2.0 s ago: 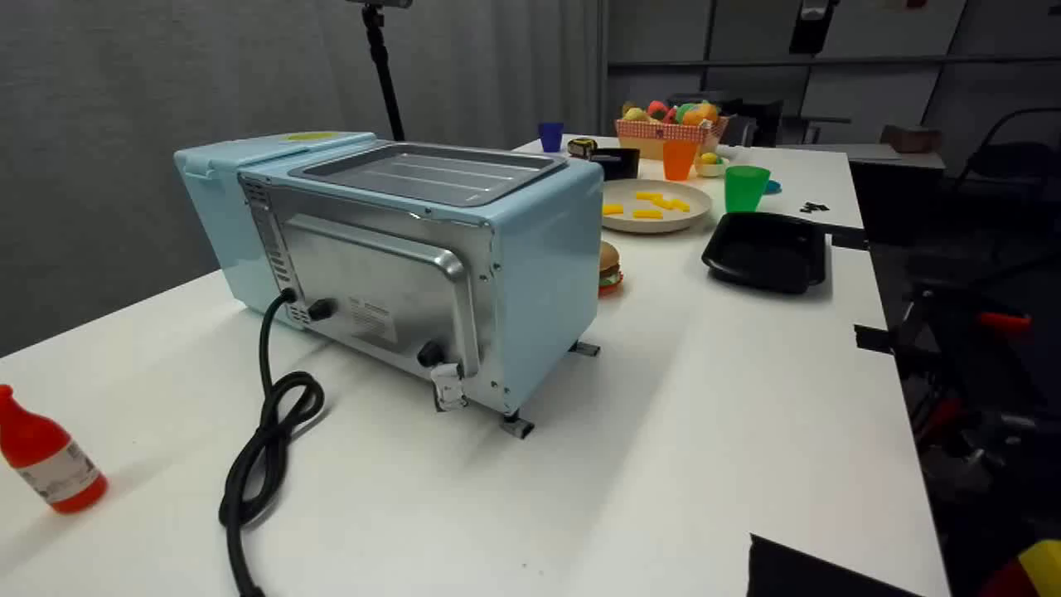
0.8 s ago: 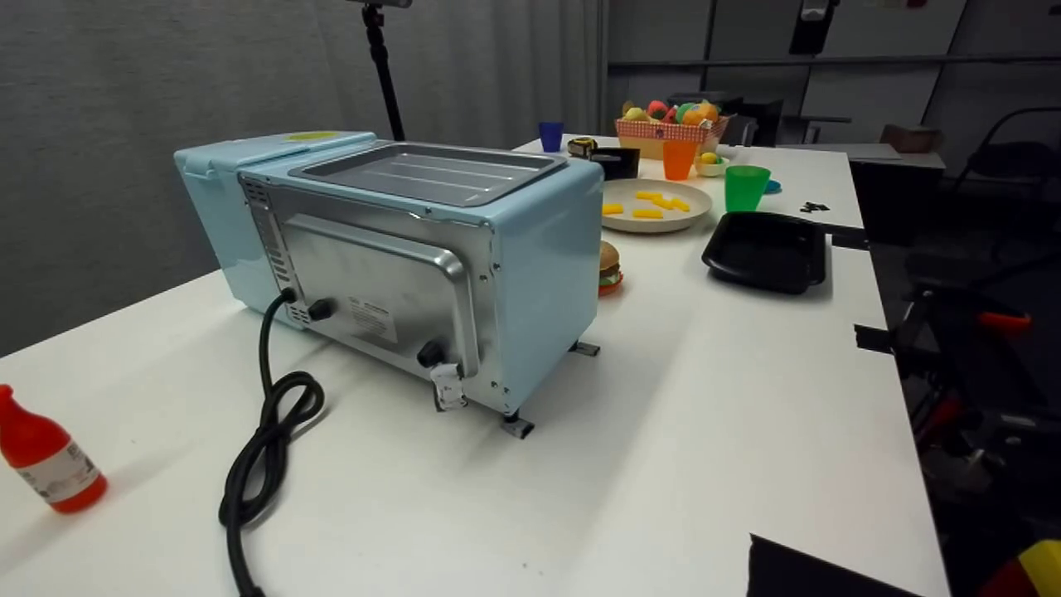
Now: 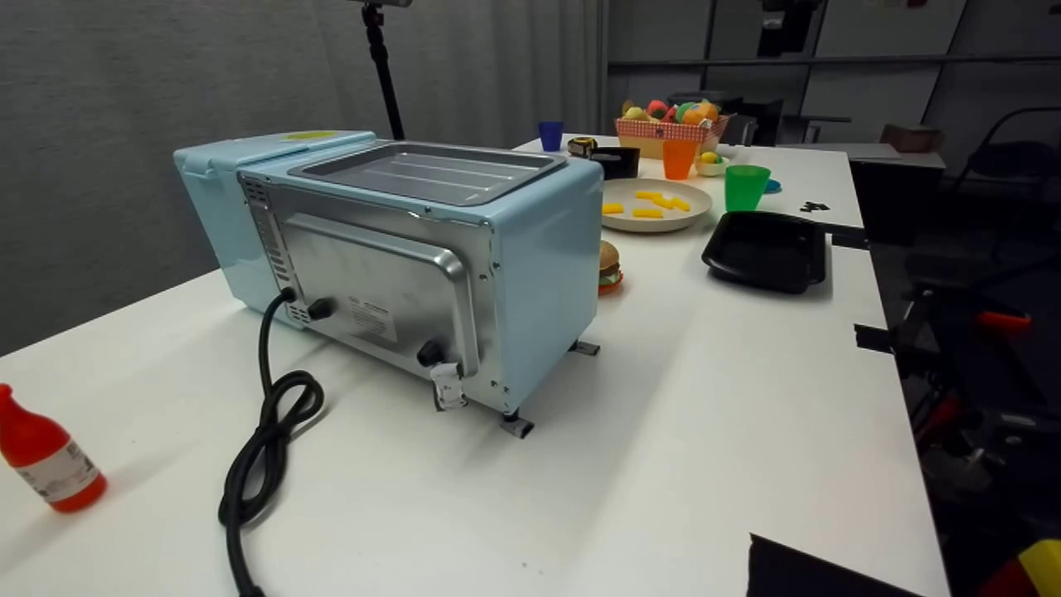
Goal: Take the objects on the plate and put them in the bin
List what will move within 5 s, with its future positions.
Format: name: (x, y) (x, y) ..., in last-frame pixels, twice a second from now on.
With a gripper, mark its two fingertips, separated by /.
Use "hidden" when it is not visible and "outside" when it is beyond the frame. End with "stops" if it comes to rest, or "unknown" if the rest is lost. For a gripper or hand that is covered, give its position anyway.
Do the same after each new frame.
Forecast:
gripper: (790, 51)/(770, 58) (742, 58)/(708, 69) (729, 64)/(695, 76) (730, 67)/(695, 80) (724, 80)/(689, 95) (698, 116)/(672, 126) (683, 130)/(660, 141) (679, 134)/(658, 146) (670, 148)/(659, 165) (645, 171)/(646, 188) (620, 184)/(626, 202)

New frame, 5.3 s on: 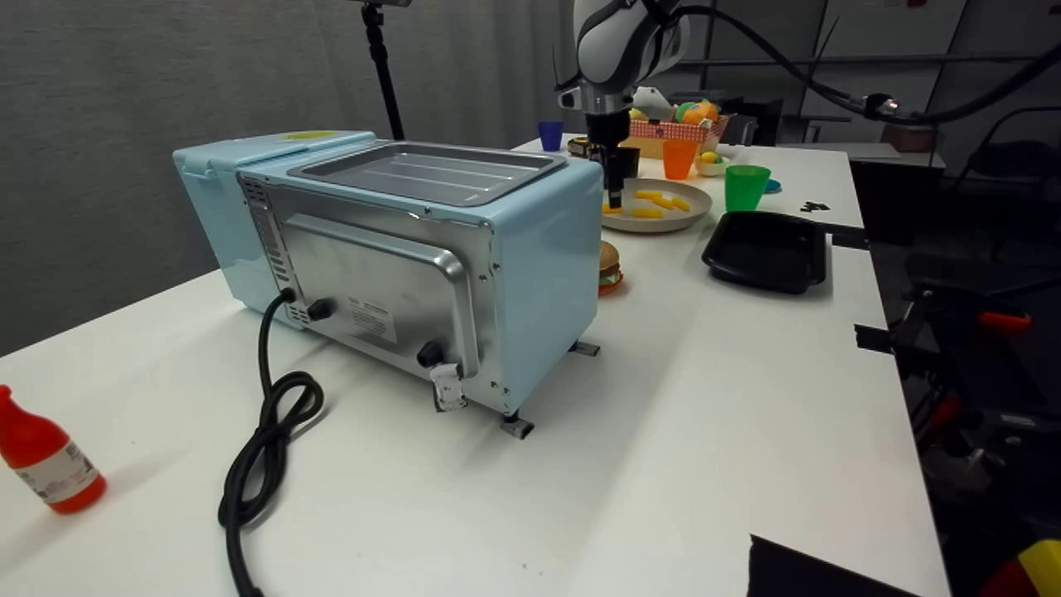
yellow toy fry: (610, 209) (610, 209) (611, 206) (615, 197) (622, 180) (632, 143) (617, 125) (610, 131) (607, 133) hidden hidden
gripper: (611, 188)/(617, 206) (606, 195)/(612, 214) (601, 204)/(605, 216) (602, 204)/(604, 211) (616, 178)/(617, 185) (631, 143)/(632, 149) (618, 124)/(616, 131) (611, 128)/(609, 136) (612, 126)/(607, 138) (610, 105)/(599, 129) (603, 102)/(592, 125)

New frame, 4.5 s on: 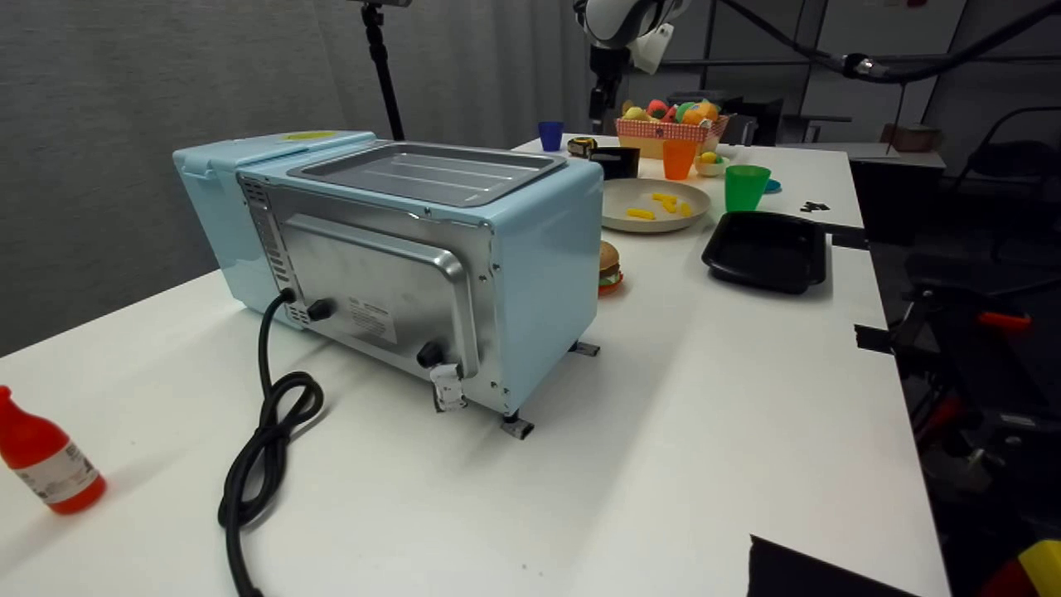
yellow toy fry: (640, 212) (640, 212) (640, 212) (640, 212) (640, 212) (640, 212) (640, 212) (640, 212) (640, 211) (637, 194) (617, 149)
gripper: (610, 107)/(600, 130) (603, 101)/(592, 124) (616, 126)/(606, 147) (637, 146)/(630, 165) (662, 171)/(657, 189) (656, 188)/(653, 207) (650, 198)/(647, 217) (644, 204)/(641, 221) (641, 210)/(640, 215) (638, 195)/(637, 197) (617, 146)/(616, 149)

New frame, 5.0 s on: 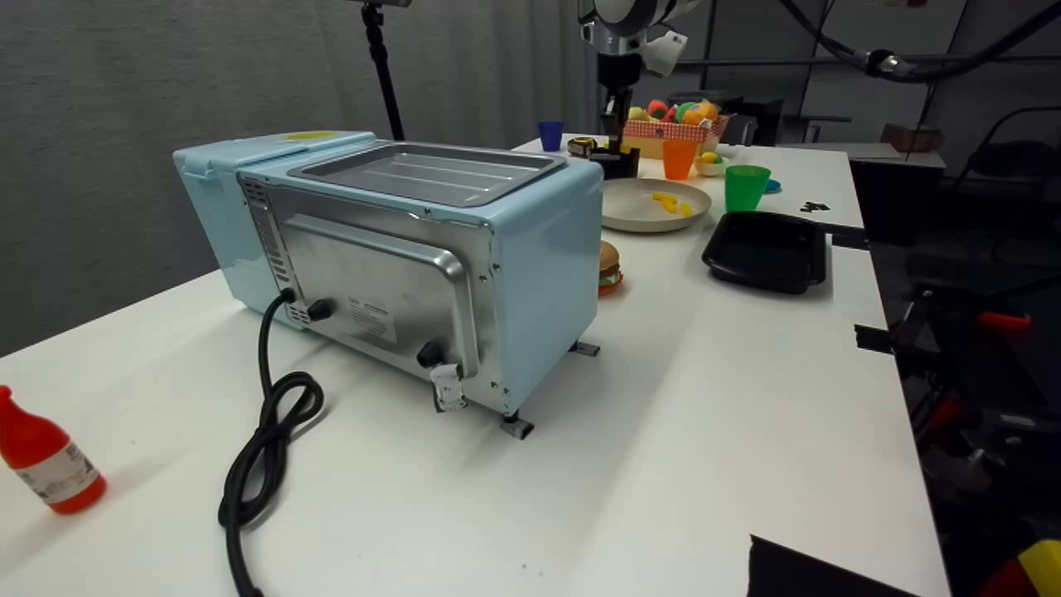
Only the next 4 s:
yellow toy fry: (617, 149) (617, 135) (617, 121) hidden hidden hidden hidden hidden hidden
gripper: (617, 146)/(616, 149) (614, 120)/(612, 123) (623, 124)/(620, 127) (621, 122)/(612, 135) (618, 109)/(603, 131) (611, 106)/(597, 126) (630, 90)/(621, 108) (651, 80)/(646, 97) (651, 81)/(647, 98)

